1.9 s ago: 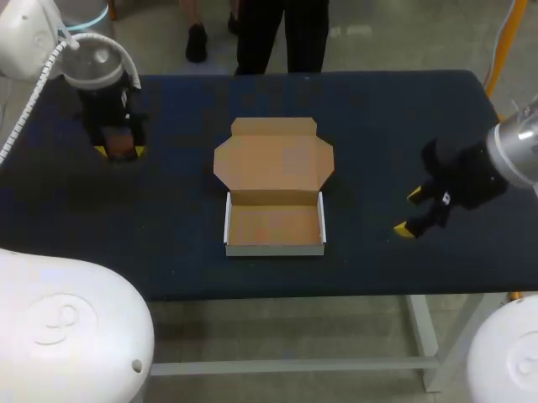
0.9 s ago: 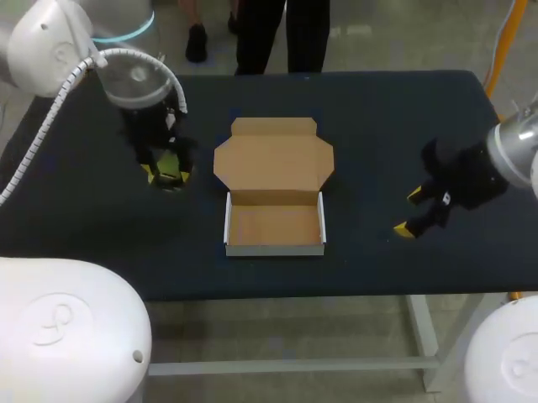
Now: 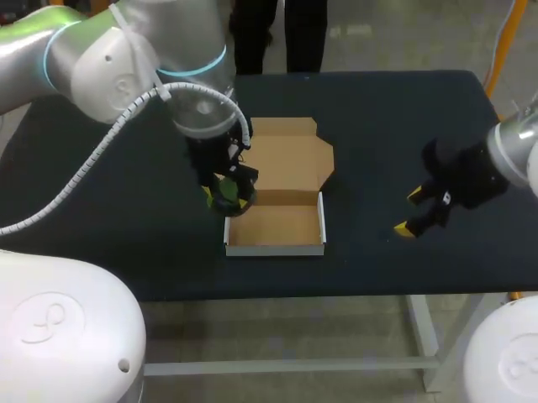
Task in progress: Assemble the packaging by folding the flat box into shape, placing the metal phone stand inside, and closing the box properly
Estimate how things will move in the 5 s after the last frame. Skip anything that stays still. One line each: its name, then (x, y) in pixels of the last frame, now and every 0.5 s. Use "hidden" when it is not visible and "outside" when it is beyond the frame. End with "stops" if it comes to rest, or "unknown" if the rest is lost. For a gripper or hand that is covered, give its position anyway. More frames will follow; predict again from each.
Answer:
dark metal phone stand: (229, 196) (256, 207) (268, 212) (274, 219) (276, 225) (276, 227) (277, 226) (277, 226) (277, 226) (278, 228) (279, 233)
robot's left gripper: (225, 193) (253, 204) (265, 210) (270, 217) (272, 221) (273, 219) (273, 213) (274, 213) (278, 216) (277, 231) (277, 245)

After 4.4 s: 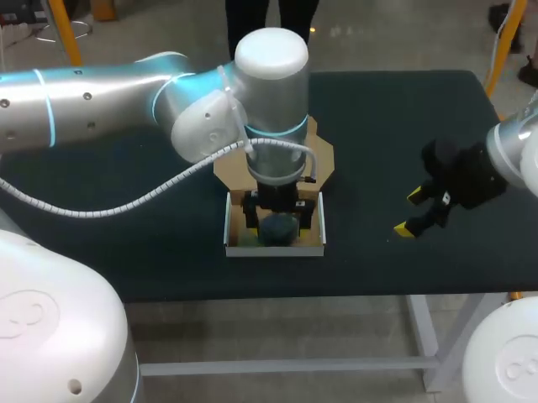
dark metal phone stand: (278, 228) (279, 232) (279, 236) stops
cardboard mailer box: (274, 187) (274, 191) (275, 195) stops
robot's left gripper: (278, 228) (277, 243) (279, 254) (282, 252) (279, 224) (250, 196) (229, 177) (221, 178) (199, 172) (192, 164) (198, 162)
robot's right gripper: (410, 212) (410, 212) (410, 212) (410, 212) (410, 212) (410, 212) (410, 212) (410, 212) (404, 206) (394, 183) (381, 163)

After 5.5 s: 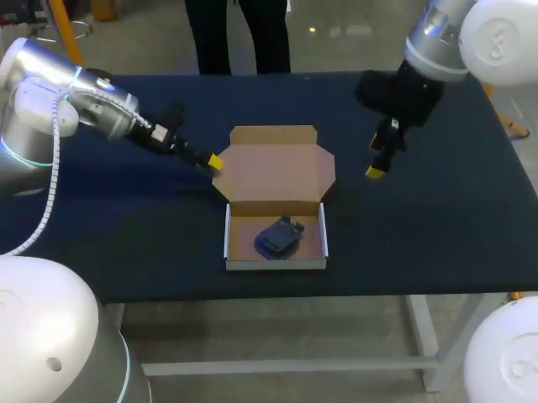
robot's left gripper: (211, 163) (220, 169) (229, 169) (232, 169) (234, 168) (234, 168) (233, 169) (233, 168) (233, 168) (233, 168) (233, 174)
robot's right gripper: (376, 157) (371, 156) (365, 152) (361, 148) (360, 147) (360, 148) (359, 148) (359, 142) (354, 136) (350, 136) (348, 136)

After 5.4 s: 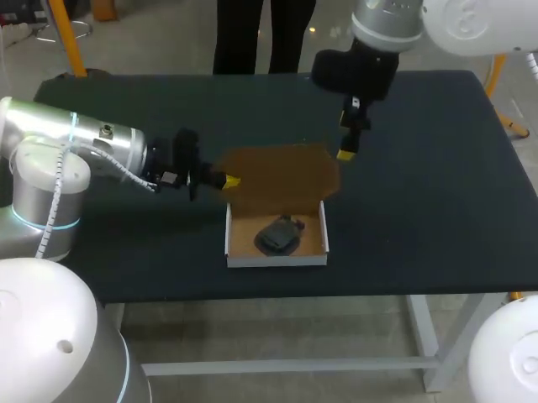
robot's right gripper: (346, 136) (334, 128) (315, 118) (301, 116) (290, 126) (285, 133) (285, 138) (282, 147) (280, 150) (279, 153) (279, 159)

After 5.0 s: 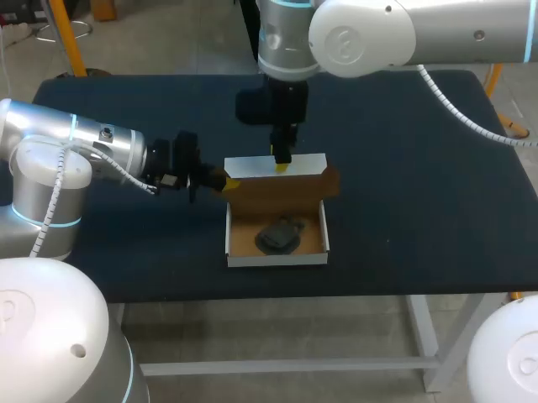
cardboard mailer box: (277, 211) (277, 211) (277, 210) (277, 210) (277, 208) (281, 209) (281, 214) (281, 216) (280, 220) (279, 225) (278, 227)
robot's left gripper: (232, 180) (232, 181) (232, 180) (232, 180) (232, 180) (236, 182) (234, 185) (234, 187) (235, 190) (234, 194) (234, 200)
robot's right gripper: (279, 159) (276, 160) (274, 151) (294, 125) (298, 126) (310, 130) (313, 130) (317, 133) (322, 140) stops

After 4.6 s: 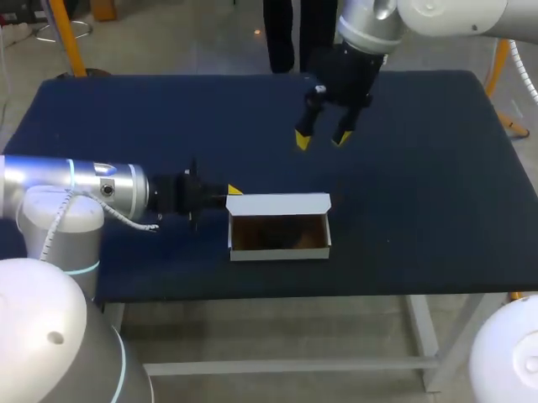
robot's left gripper: (235, 196) (234, 201) (233, 204) (232, 206) (231, 209) (231, 211) (231, 212) (231, 213) (230, 214) (227, 214) (223, 215)
robot's right gripper: (323, 140) (323, 140) (332, 154) (341, 175) (346, 181) (349, 197) (338, 205) (334, 211) (329, 214) stops

